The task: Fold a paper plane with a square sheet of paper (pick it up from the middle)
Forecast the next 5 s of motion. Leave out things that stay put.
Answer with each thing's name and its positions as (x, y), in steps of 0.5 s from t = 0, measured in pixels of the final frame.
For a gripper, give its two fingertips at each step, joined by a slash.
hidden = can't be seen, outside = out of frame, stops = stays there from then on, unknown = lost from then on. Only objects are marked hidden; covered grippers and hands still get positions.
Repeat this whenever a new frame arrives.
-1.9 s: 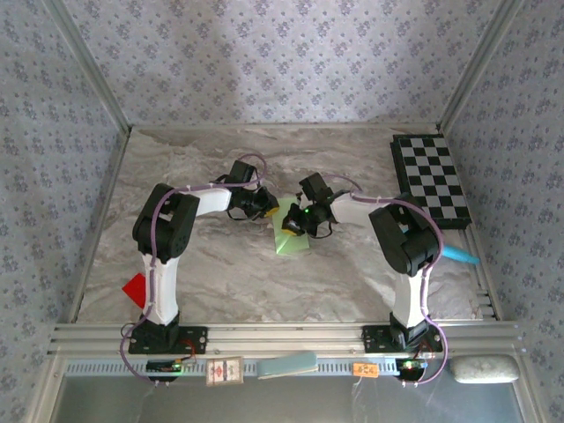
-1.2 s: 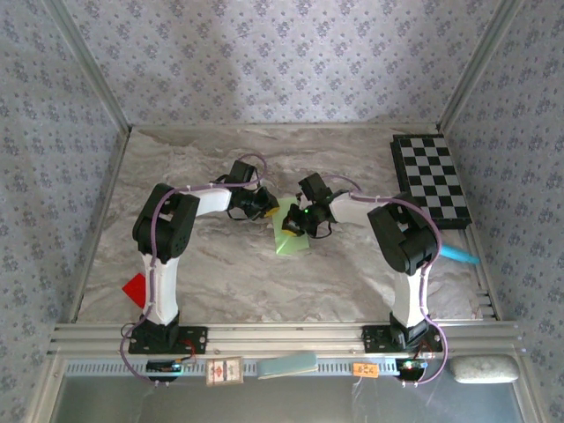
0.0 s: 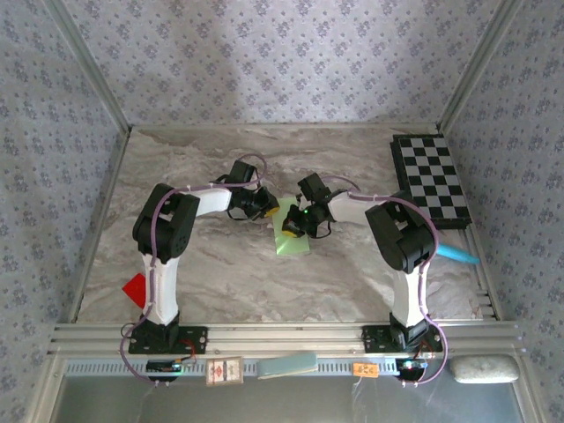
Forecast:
robot's left gripper: (276, 211)/(279, 209) (277, 211)/(279, 209) (271, 205)/(274, 202) (261, 205)/(265, 202) (270, 221)/(272, 219) (277, 229)/(278, 229) (277, 230)/(277, 230) (277, 230)/(277, 230) (278, 228)/(279, 227) (286, 238)/(288, 237) (285, 246)/(287, 245)

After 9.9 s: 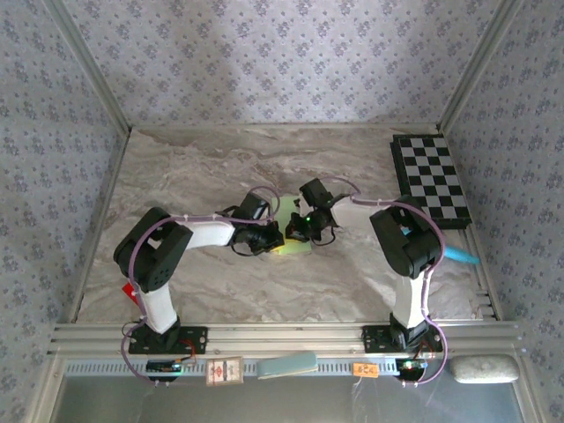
robot's left gripper: (282, 245)/(282, 245) (282, 245)/(282, 245) (282, 246)/(282, 246) (283, 246)/(283, 246) (284, 245)/(284, 245) (286, 226)/(291, 223) (284, 231)/(286, 230) stops
robot's right gripper: (288, 238)/(289, 238) (301, 222)/(301, 222) (311, 211)/(311, 211) (291, 231)/(292, 231) (312, 213)/(312, 213) (307, 209)/(313, 213) (303, 224)/(309, 229) (297, 228)/(304, 234) stops

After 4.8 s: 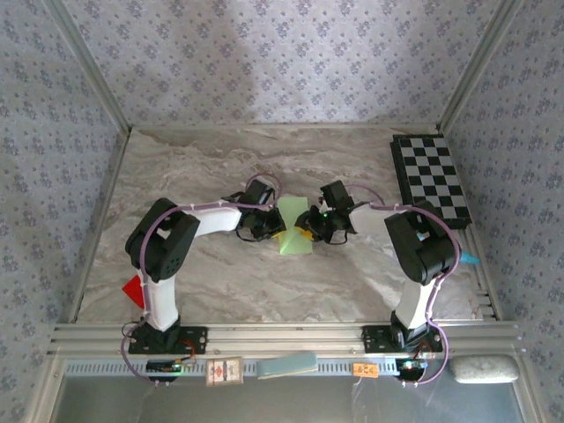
light green folded paper: (294, 226) (294, 225) (294, 224) (294, 223) (295, 221) (296, 218) (291, 207) (282, 191) (276, 183) (275, 190) (263, 204)
robot's left gripper: (281, 232)/(283, 231) (281, 232)/(283, 231) (281, 232)/(283, 231) (281, 232)/(283, 231) (281, 232)/(283, 231) (274, 229)/(280, 224) (252, 217)/(266, 198) (267, 199)/(272, 184) (271, 189)/(272, 185) (269, 196)/(269, 196) (248, 198)/(248, 198)
robot's right gripper: (297, 227)/(303, 233) (295, 227)/(300, 232) (292, 226)/(297, 231) (294, 229)/(298, 232) (296, 229)/(299, 232) (296, 227)/(296, 227) (290, 199)/(290, 199) (281, 182)/(282, 183) (282, 180)/(283, 181) (299, 177)/(304, 185) (324, 178)/(341, 188)

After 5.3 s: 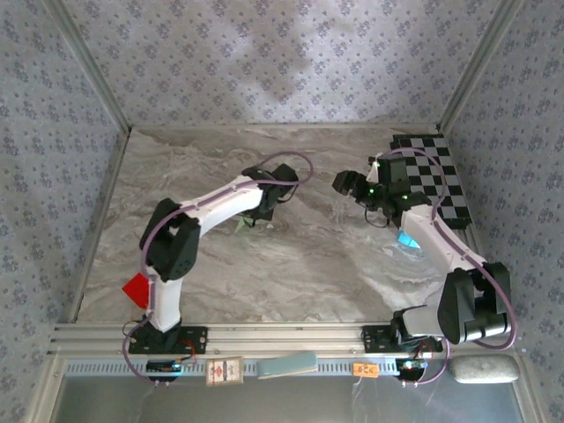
light green folded paper: (256, 211) (264, 216) (264, 216) (269, 219) (275, 223) stops
robot's left gripper: (247, 210)/(247, 210) (269, 226)/(283, 225) (229, 210)/(253, 196) (214, 228)/(238, 210) (224, 227)/(245, 209) (247, 236)/(264, 220) (260, 238)/(268, 230) (262, 236)/(269, 230) (265, 235)/(271, 229) (268, 237)/(272, 232) (270, 235)/(270, 235)
robot's right gripper: (336, 182)/(354, 193) (343, 187)/(360, 199) (291, 211)/(306, 217) (261, 221)/(273, 224) (276, 233)/(287, 232) (281, 221)/(290, 222) (285, 228)/(292, 229) stops

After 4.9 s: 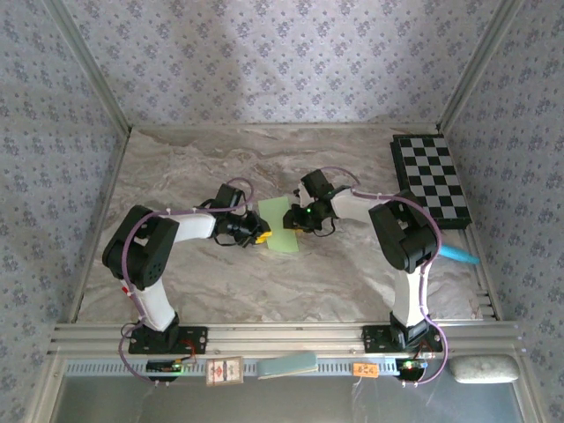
robot's left gripper: (269, 236)/(271, 234) (270, 235)/(270, 235) (271, 231)/(271, 231) (271, 230)/(271, 230) (271, 230)/(271, 230) (271, 231)/(271, 230) (253, 223)/(259, 216) (267, 219)/(270, 217) (266, 224)/(266, 224) stops
robot's right gripper: (286, 227)/(292, 229) (284, 214)/(300, 214) (277, 231)/(292, 217) (276, 251)/(285, 233) (276, 244)/(281, 233) (275, 239)/(276, 237) (271, 243)/(271, 243) (269, 246)/(269, 246) (272, 241)/(272, 241) (281, 235)/(281, 235) (283, 235)/(284, 235)

